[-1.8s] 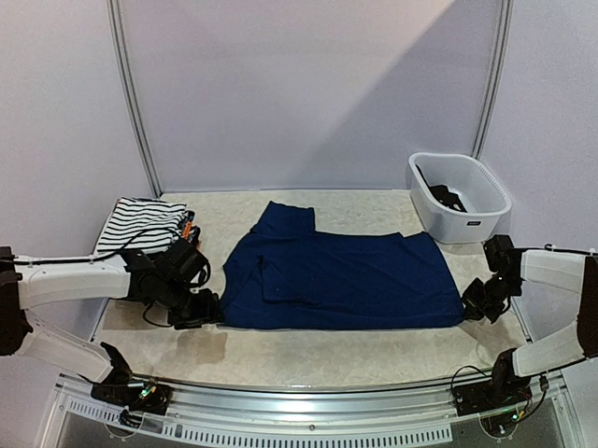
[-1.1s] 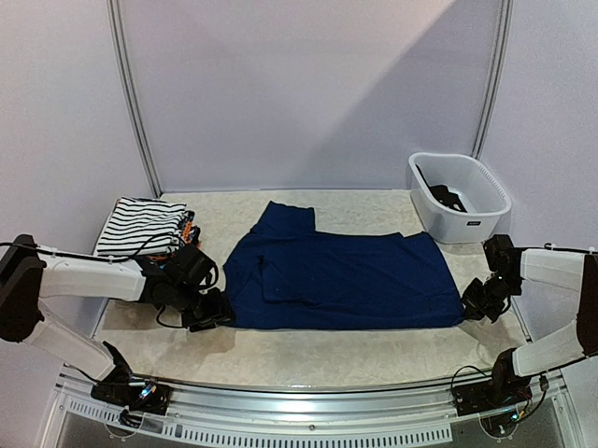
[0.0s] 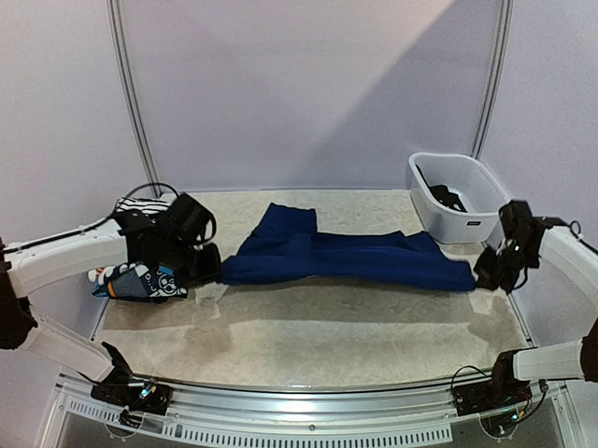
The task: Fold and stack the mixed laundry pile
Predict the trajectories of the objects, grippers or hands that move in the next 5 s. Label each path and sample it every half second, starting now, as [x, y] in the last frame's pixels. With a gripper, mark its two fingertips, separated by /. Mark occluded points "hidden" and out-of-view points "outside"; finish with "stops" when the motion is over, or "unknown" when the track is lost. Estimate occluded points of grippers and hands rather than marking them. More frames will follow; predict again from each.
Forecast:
navy blue t-shirt: [340, 255] [336, 289] [332, 305] stops
robot's left gripper: [218, 279]/[219, 278] [216, 322]/[216, 322] [202, 341]/[203, 341] [183, 343]/[217, 343] [227, 243]/[267, 253] [268, 214]/[293, 216] [277, 219]/[295, 215] [283, 222]/[299, 217] [292, 223]/[302, 219] [292, 225]/[299, 223] [293, 229]/[293, 229]
robot's right gripper: [477, 286]/[478, 286] [471, 342]/[472, 343] [468, 350]/[469, 351] [463, 340]/[478, 354] [466, 282]/[490, 301] [462, 275]/[487, 294] [458, 281]/[483, 300] [458, 285]/[484, 304] [457, 286]/[482, 304] stops

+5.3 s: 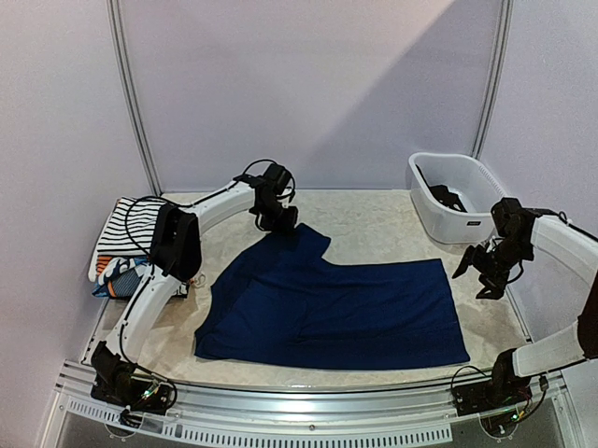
navy blue t-shirt: [329, 307] [329, 307] [329, 308] [330, 313] [332, 318] stops
robot's left gripper: [291, 231]/[291, 231] [289, 221]/[290, 221] [289, 235]/[289, 235] [278, 240]/[278, 240] [250, 297]/[250, 297] [245, 303]/[245, 303] [225, 312]/[225, 312] [222, 315]/[222, 315] [222, 316]/[222, 316] [222, 309]/[222, 309] [218, 303]/[218, 303]
robot's right gripper: [455, 276]/[478, 295] [458, 262]/[477, 283] [456, 261]/[472, 282] [450, 262]/[464, 282] [442, 265]/[456, 285] [435, 252]/[448, 269] [425, 255]/[437, 267] [418, 256]/[427, 265] [420, 259]/[423, 261] [422, 261]/[422, 261] [415, 250]/[421, 254]

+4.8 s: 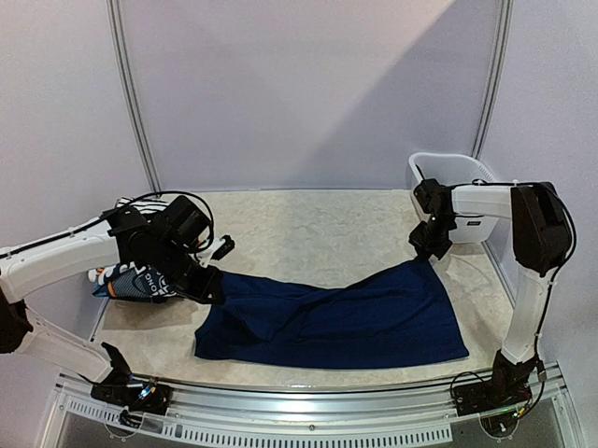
navy blue t-shirt: [334, 322] [333, 322] [333, 323] [333, 323] [332, 322] [330, 317] [326, 309] [322, 300] [320, 295] [318, 294] [320, 302]
robot's left gripper: [223, 301]/[224, 301] [210, 309]/[210, 309] [207, 312]/[207, 312] [206, 312]/[206, 312] [210, 306]/[211, 306] [245, 229]/[246, 229] [261, 193]/[261, 193] [239, 194]/[239, 194] [230, 179]/[230, 179] [235, 195]/[236, 195] [230, 228]/[230, 228]
robot's right gripper: [422, 257]/[422, 257] [410, 246]/[417, 251] [404, 258]/[411, 262] [408, 263]/[411, 264] [410, 264]/[410, 264] [414, 237]/[414, 237] [432, 237]/[432, 237] [423, 233]/[423, 233] [417, 228]/[417, 228] [419, 231]/[419, 231] [429, 241]/[429, 241]

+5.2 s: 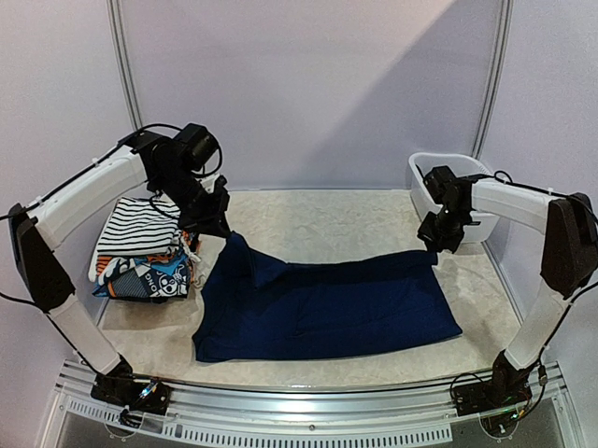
navy blue t-shirt: [320, 305] [324, 315] [325, 316] [326, 317] [326, 317] [326, 317] [330, 313] [324, 307] [314, 305] stops
robot's left gripper: [230, 236]/[230, 236] [228, 273]/[228, 273] [222, 287]/[222, 287] [203, 319]/[223, 313] [212, 306]/[230, 302] [237, 313]/[252, 312] [247, 303]/[259, 304] [267, 253]/[276, 252] [265, 233]/[274, 231] [249, 232]/[259, 231] [242, 266]/[253, 265]
robot's right gripper: [431, 249]/[431, 249] [436, 267]/[436, 267] [437, 276]/[437, 276] [434, 292]/[442, 295] [417, 263]/[427, 266] [404, 282]/[411, 283] [410, 293]/[418, 295] [382, 329]/[392, 332] [358, 339]/[371, 339] [351, 273]/[370, 273] [316, 228]/[332, 228]

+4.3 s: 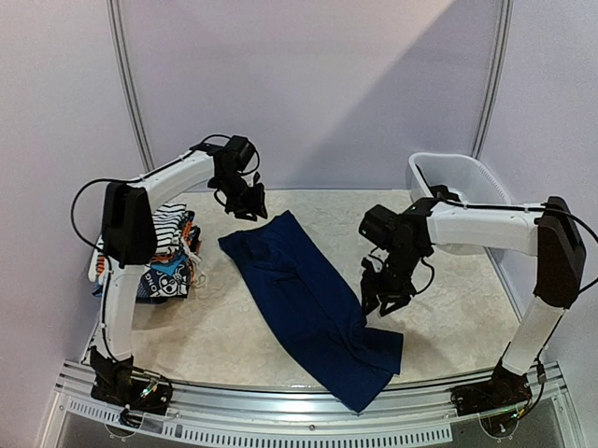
navy blue t-shirt: [313, 305] [314, 305] [314, 305] [315, 305] [319, 305] [324, 303] [337, 291] [350, 280] stops
robot's left gripper: [257, 220]/[267, 218] [246, 259]/[256, 259] [235, 272]/[246, 271] [235, 273]/[247, 272] [239, 274]/[251, 273] [234, 268]/[246, 267] [235, 269]/[247, 269] [240, 277]/[252, 280] [262, 290]/[276, 297] [293, 328]/[303, 339] [309, 349]/[317, 361]
robot's right gripper: [363, 314]/[381, 314] [334, 251]/[351, 251] [305, 224]/[320, 224] [300, 233]/[314, 236] [298, 241]/[301, 242] [313, 235]/[313, 235] [363, 215]/[363, 215] [363, 210]/[373, 217] [373, 208]/[391, 216] [390, 268]/[412, 274] [402, 315]/[424, 322]

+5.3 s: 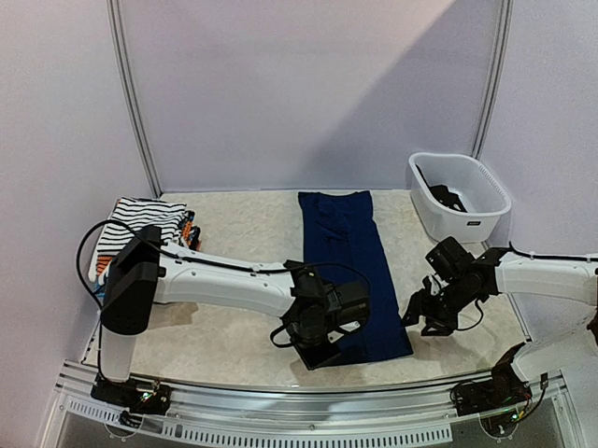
navy blue t-shirt: [350, 279] [350, 279] [350, 279] [349, 281] [347, 280] [346, 272] [345, 259] [344, 255] [344, 251] stops
robot's left gripper: [313, 355]/[320, 366] [318, 362]/[318, 362] [318, 362]/[319, 362] [310, 364]/[311, 364] [305, 363]/[305, 364] [308, 340]/[309, 341] [312, 300]/[312, 301] [308, 266]/[308, 266] [308, 249]/[308, 250] stops
robot's right gripper: [401, 325]/[422, 333] [402, 334]/[421, 342] [402, 346]/[410, 349] [407, 353]/[408, 353] [406, 343]/[406, 344] [406, 318]/[407, 319] [401, 286]/[401, 286] [393, 251]/[394, 251] [388, 236]/[389, 237] [386, 238]/[386, 238] [381, 239]/[381, 240]

